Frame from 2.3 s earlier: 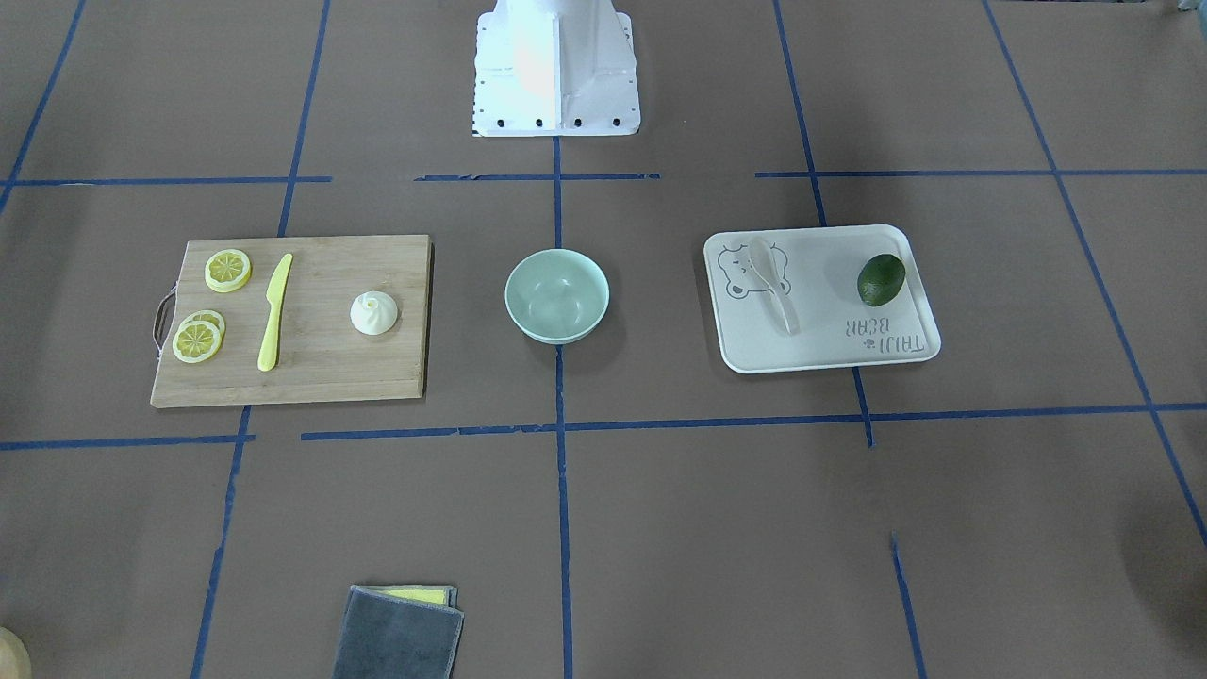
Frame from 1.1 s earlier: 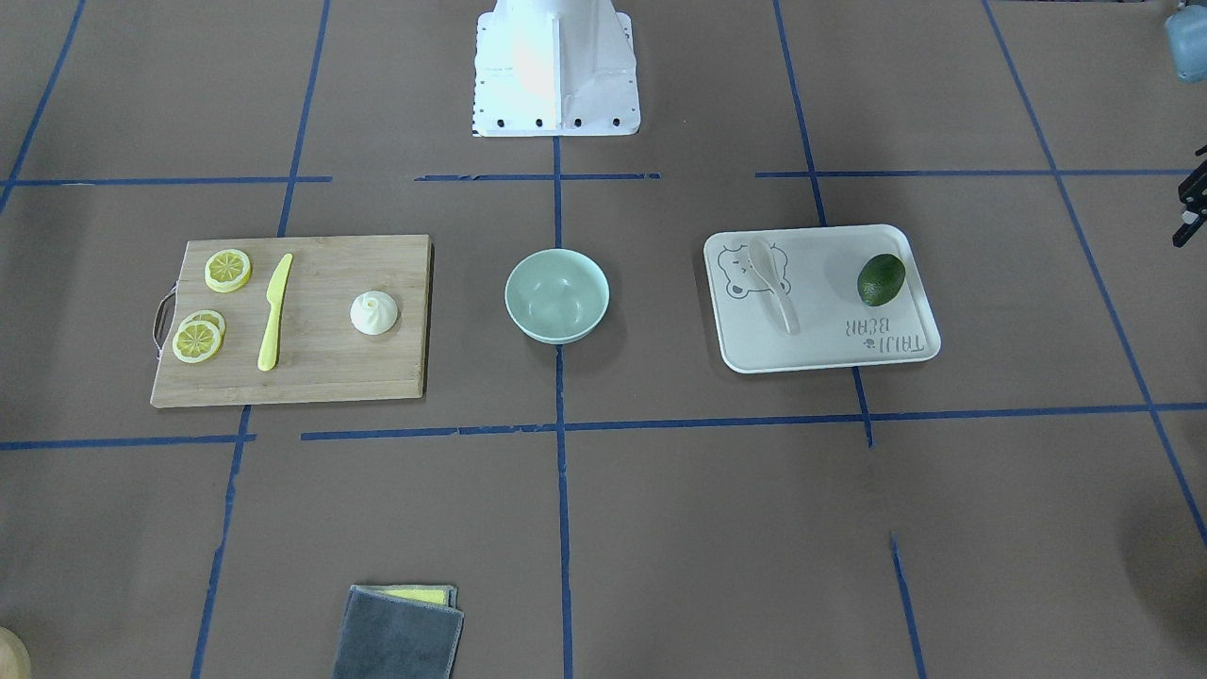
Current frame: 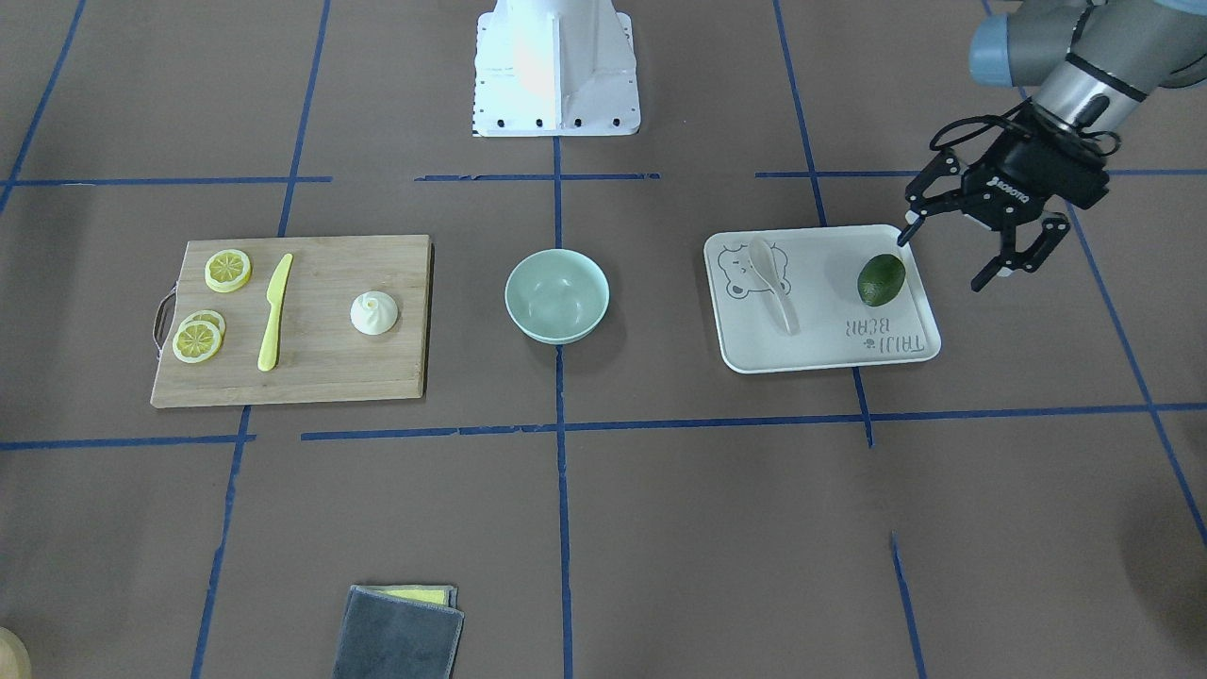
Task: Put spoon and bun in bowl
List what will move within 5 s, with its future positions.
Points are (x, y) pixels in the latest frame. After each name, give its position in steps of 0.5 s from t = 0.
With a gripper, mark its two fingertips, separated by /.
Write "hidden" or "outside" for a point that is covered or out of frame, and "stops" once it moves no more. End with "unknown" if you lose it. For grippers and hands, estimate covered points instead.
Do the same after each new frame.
white spoon: (771, 279) (771, 279) (771, 279) (773, 281) (774, 284) (765, 282) (735, 281) (662, 297) (590, 313) (571, 317) (571, 317)
robot's left gripper: (974, 289)/(905, 247) (892, 292)/(826, 276) (814, 299)/(764, 298) (806, 303)/(762, 304) (798, 301)/(760, 302) (782, 302)/(771, 302) (738, 294)/(727, 295) (633, 306)/(623, 311) (582, 307)/(571, 314) (623, 276)/(562, 292) (786, 279)/(708, 264)

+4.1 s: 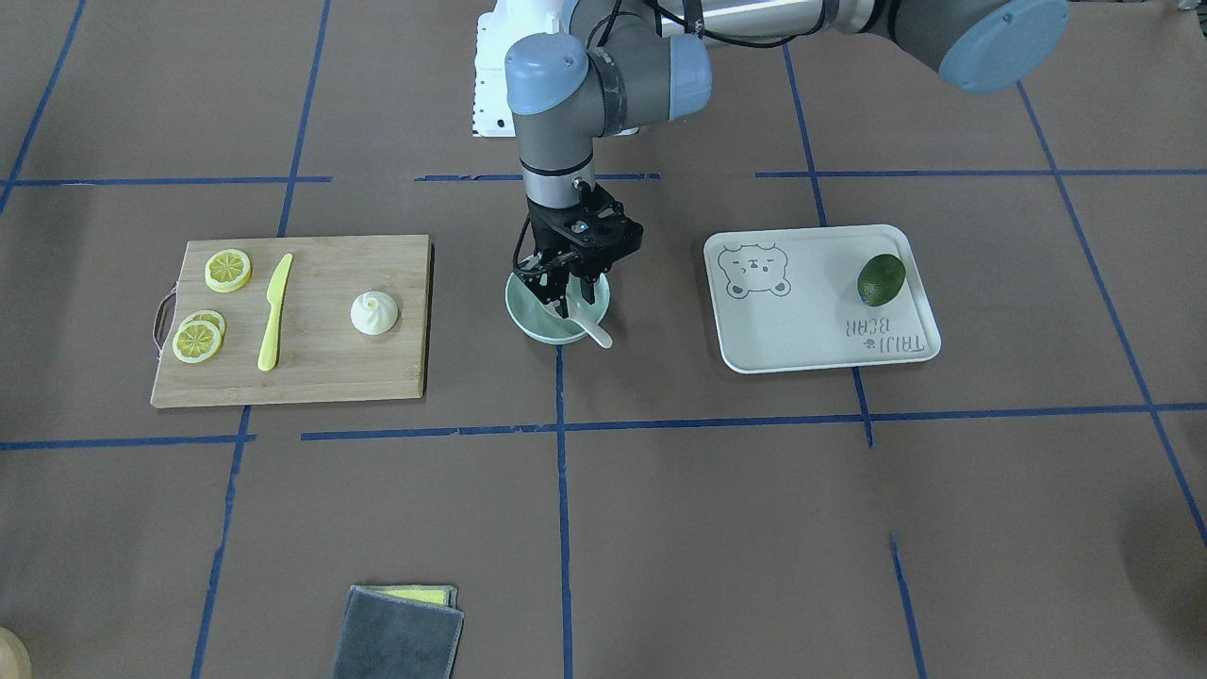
white round bun: (373, 311) (373, 311) (373, 311) (373, 311) (373, 311) (373, 311) (373, 311) (373, 311) (384, 311) (415, 308) (504, 291)
robot's left gripper: (584, 305)/(568, 313) (650, 267)/(582, 276) (859, 291)/(779, 269) outside/(1129, 282) outside outside stops
robot's right gripper: outside outside outside outside (33, 292)/outside (259, 313)/(183, 336) (412, 309)/(342, 323) (406, 308)/(344, 318) (398, 309)/(359, 315) (418, 306)/(407, 308) (524, 286)/(514, 286)

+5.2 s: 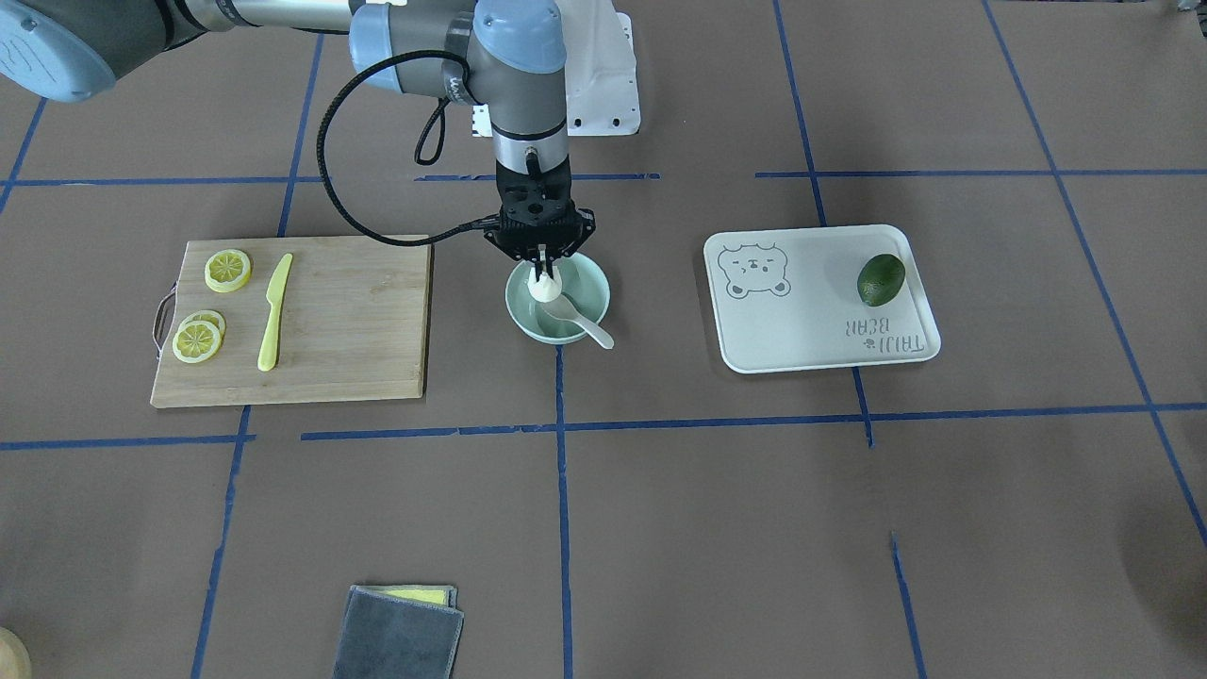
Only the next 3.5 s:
robot's right gripper: (547, 280)/(540, 280) (567, 270)/(520, 274) (514, 291)/(438, 299) (391, 333)/(308, 350) (119, 355)/(21, 389) outside outside outside

